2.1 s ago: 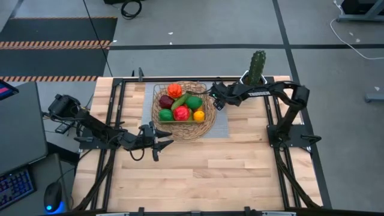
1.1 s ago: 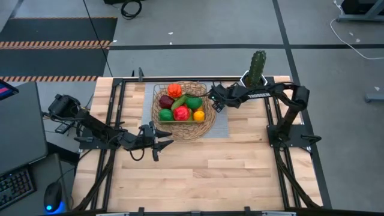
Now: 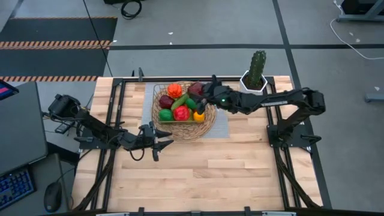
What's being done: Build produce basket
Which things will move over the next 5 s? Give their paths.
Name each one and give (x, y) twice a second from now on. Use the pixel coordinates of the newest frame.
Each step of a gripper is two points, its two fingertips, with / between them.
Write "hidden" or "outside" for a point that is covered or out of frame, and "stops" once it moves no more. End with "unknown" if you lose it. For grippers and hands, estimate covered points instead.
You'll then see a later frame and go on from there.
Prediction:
robot's right gripper: (191, 96)/(199, 85) (185, 98)/(194, 88) (185, 97)/(194, 86) (187, 95)/(195, 82) (187, 95)/(195, 82) (187, 97)/(195, 84) (188, 99)/(196, 85) (187, 94)/(196, 80) (189, 96)/(196, 85) (192, 94)/(200, 81) (214, 121)/(219, 109)

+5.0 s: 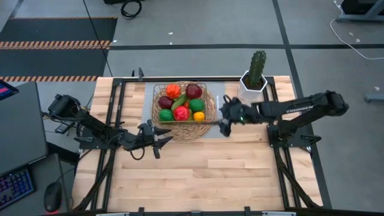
robot's left gripper: (171, 131)/(173, 137) (171, 130)/(173, 136) (159, 106)/(165, 111) (156, 104)/(162, 109) (184, 107)/(187, 113) (160, 94)/(162, 98) (151, 103)/(152, 106) (149, 106)/(150, 107) (154, 105)/(155, 106) (154, 99)/(154, 99) (158, 107)/(158, 107)
robot's right gripper: (214, 121)/(219, 109) (211, 132)/(215, 120) (214, 121)/(219, 108) (214, 120)/(219, 107) (214, 113)/(221, 101) (214, 115)/(221, 103) (214, 114)/(221, 101) (214, 112)/(221, 100) (214, 112)/(221, 100) (215, 110)/(223, 99) (214, 114)/(219, 102)

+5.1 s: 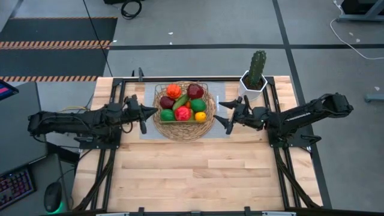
robot's left gripper: (158, 109)/(158, 109) (161, 114)/(161, 114) (161, 116)/(161, 117) (154, 115)/(154, 115) (153, 117)/(153, 117) (150, 114)/(150, 114) (147, 112)/(147, 112) (147, 112)/(147, 112) (148, 113)/(148, 113) (150, 119)/(150, 119) (150, 118)/(150, 118)
robot's right gripper: (214, 115)/(218, 103) (213, 120)/(215, 108) (219, 120)/(219, 115) (224, 120)/(224, 119) (230, 119)/(230, 119) (232, 121)/(232, 120) (233, 121)/(233, 120) (234, 123)/(234, 122) (236, 124)/(236, 124) stops

